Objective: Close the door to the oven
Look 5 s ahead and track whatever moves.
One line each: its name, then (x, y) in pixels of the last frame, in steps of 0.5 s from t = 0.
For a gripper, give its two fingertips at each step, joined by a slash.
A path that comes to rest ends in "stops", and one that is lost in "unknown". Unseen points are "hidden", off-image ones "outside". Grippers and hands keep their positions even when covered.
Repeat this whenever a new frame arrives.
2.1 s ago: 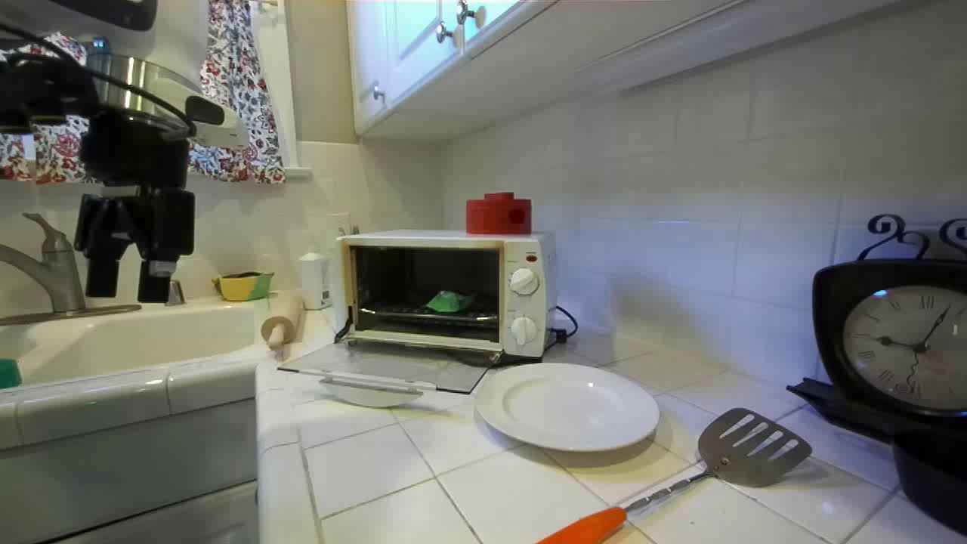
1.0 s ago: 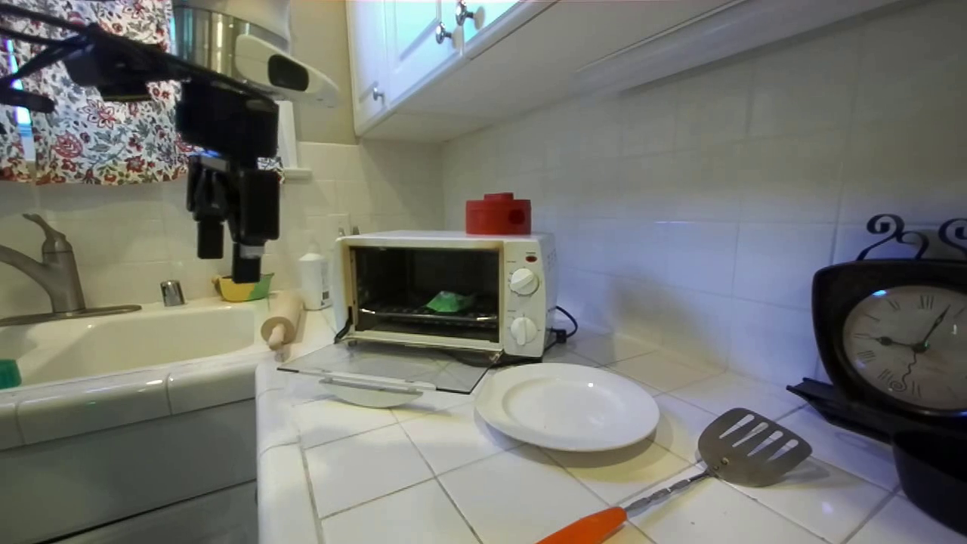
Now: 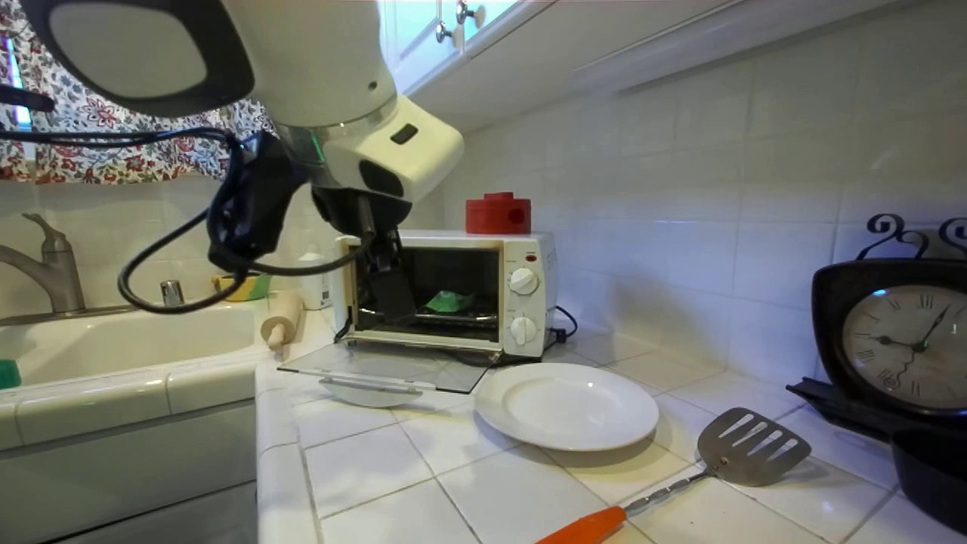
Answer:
gripper: (406, 322)/(394, 265) (407, 350)/(408, 285) (396, 393)/(402, 322) (399, 411)/(402, 338) (401, 409)/(403, 337) (414, 411)/(417, 337) (420, 409)/(419, 337) (426, 423)/(422, 352) (443, 408)/(434, 341) (445, 398)/(433, 332) (449, 377)/(435, 313)

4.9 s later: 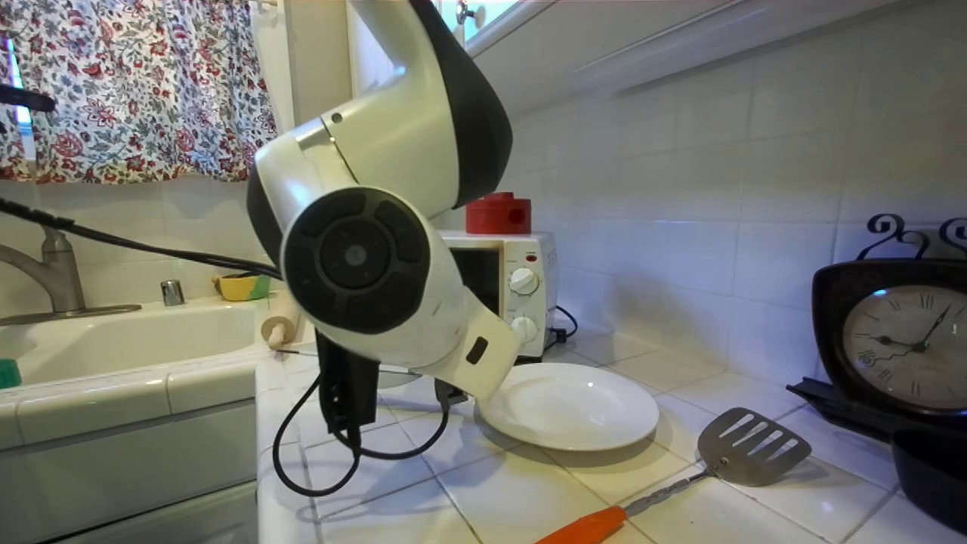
glass toaster oven door: (394, 355) (396, 334) (405, 314) (414, 299) (420, 294) stops
gripper: (449, 380)/(435, 316) (443, 344)/(427, 283) (444, 307)/(424, 248) (442, 279)/(418, 221) (439, 276)/(414, 221) (448, 267)/(417, 221) (450, 293)/(408, 267) (461, 337)/(410, 318) (475, 320)/(420, 307) (516, 310)/(457, 310) (538, 298)/(480, 300)

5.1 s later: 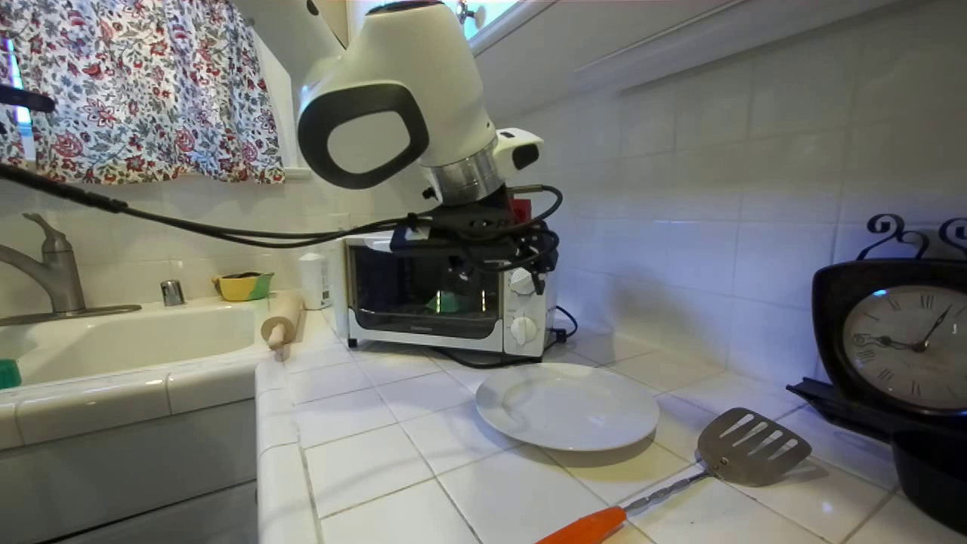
gripper: (538, 291)/(480, 291) (541, 266)/(485, 262) (553, 278)/(497, 278) (551, 275)/(498, 281) (554, 271)/(510, 282) (557, 269)/(510, 285) (536, 275)/(496, 291) (537, 268)/(499, 288) (531, 276)/(509, 288) stops

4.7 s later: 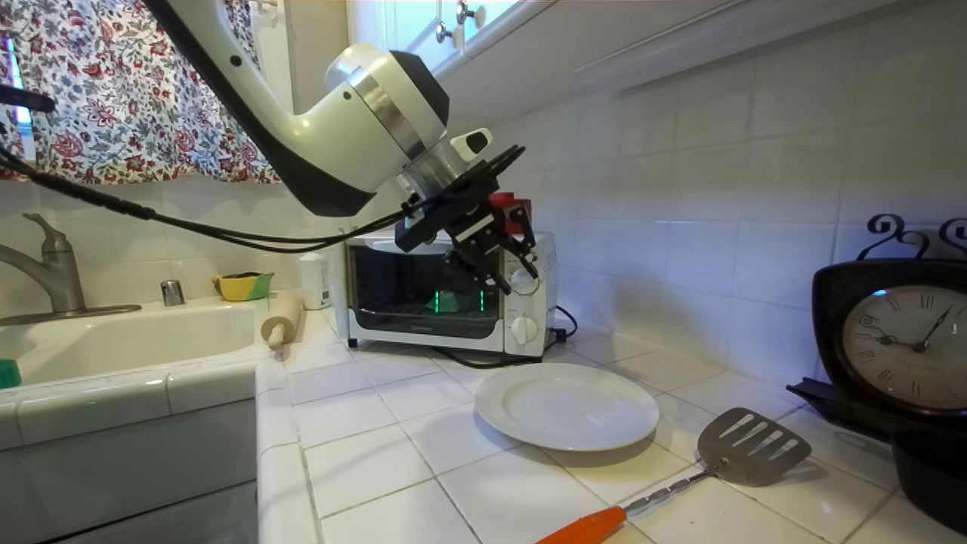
gripper: (532, 276)/(507, 291) (536, 271)/(506, 291) (532, 274)/(511, 289) (533, 276)/(511, 288) (534, 279)/(510, 286) (534, 282)/(508, 283) (534, 283)/(508, 282) (534, 285)/(508, 282) (532, 289)/(488, 285) (534, 299)/(478, 300) (536, 314)/(480, 315)

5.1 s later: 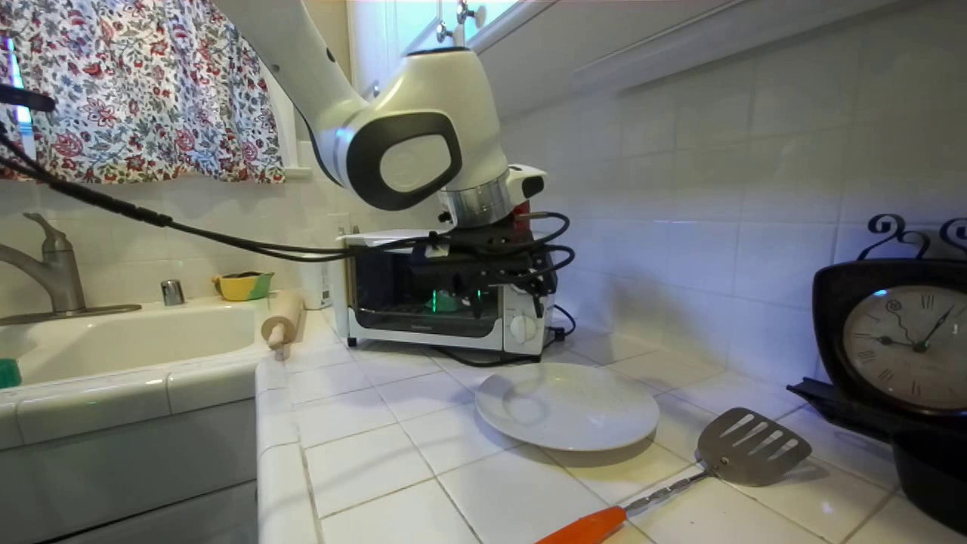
gripper: (537, 315)/(480, 317) (541, 311)/(485, 312) (541, 312)/(485, 313) (536, 320)/(496, 320) (533, 323)/(506, 323) (529, 329)/(504, 328) (530, 326)/(511, 326) (527, 335)/(514, 334) (524, 335)/(517, 334) (521, 337)/(514, 335) (518, 340)/(511, 336)

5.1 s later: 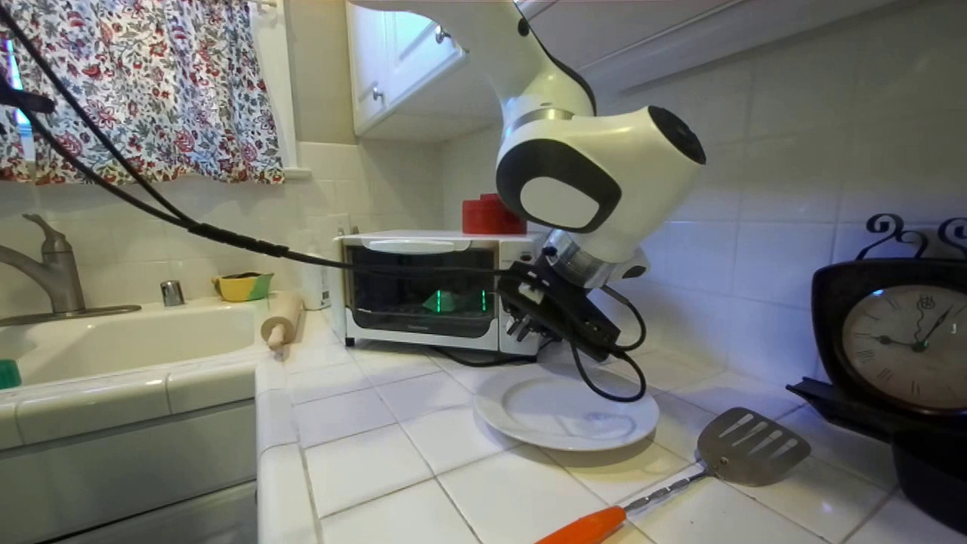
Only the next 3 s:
gripper: (517, 341)/(511, 336) (516, 342)/(510, 337) (526, 343)/(508, 328) (529, 342)/(481, 325) (501, 344)/(444, 337) (483, 315)/(422, 313) (398, 213)/(336, 207)

